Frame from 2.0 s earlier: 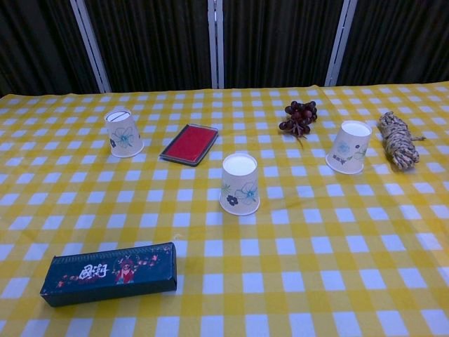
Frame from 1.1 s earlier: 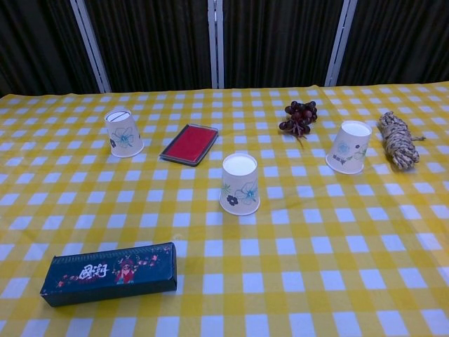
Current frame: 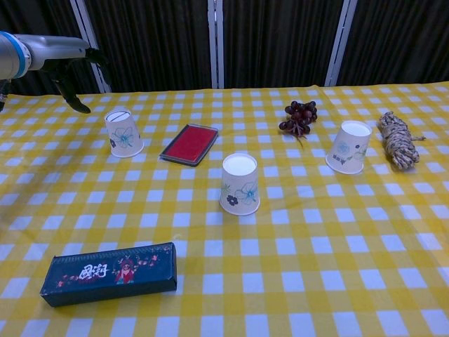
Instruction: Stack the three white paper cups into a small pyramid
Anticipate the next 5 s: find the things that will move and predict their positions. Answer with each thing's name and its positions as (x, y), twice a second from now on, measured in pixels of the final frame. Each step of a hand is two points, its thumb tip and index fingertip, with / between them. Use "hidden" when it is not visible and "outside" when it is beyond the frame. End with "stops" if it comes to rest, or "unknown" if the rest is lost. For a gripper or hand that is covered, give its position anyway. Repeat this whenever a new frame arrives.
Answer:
white paper cup with black line: (124, 134) (124, 134) (125, 133) (148, 142) (166, 165) (181, 180) (192, 184) stops
left robot hand: (89, 112)/(109, 84) (109, 127)/(128, 103) (115, 129)/(130, 112) (134, 138)/(156, 119) (150, 161)/(177, 140) (167, 178)/(194, 158) (178, 182)/(205, 159) (184, 184)/(223, 137) (134, 138)/(170, 72) outside outside

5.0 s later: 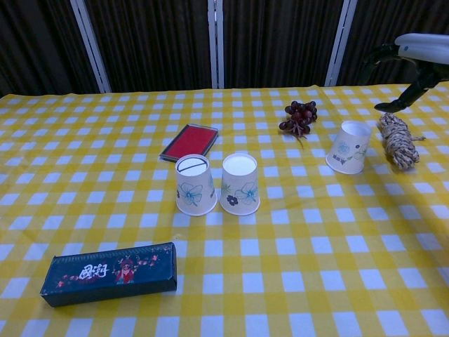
white floral paper cup: (349, 147) (349, 147) (349, 147) (349, 147) (339, 134) (287, 105) (245, 110) (229, 129) (225, 136) (222, 139) (215, 145)
right robot hand: (375, 107)/(360, 83) (368, 125)/(349, 97) (362, 141)/(344, 116) (359, 143)/(343, 121) (348, 129)/(335, 108) (300, 98)/(284, 69) (259, 103)/(243, 72) (241, 123)/(224, 93) (238, 131)/(219, 102) (235, 134)/(217, 105) (232, 141)/(210, 100)

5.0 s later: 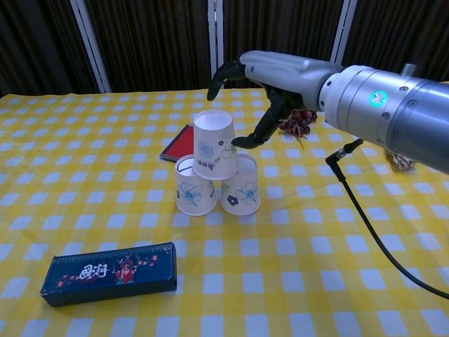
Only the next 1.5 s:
right robot hand: (232, 142)/(210, 99) (275, 115)/(249, 59) (358, 89)/(340, 19) outside

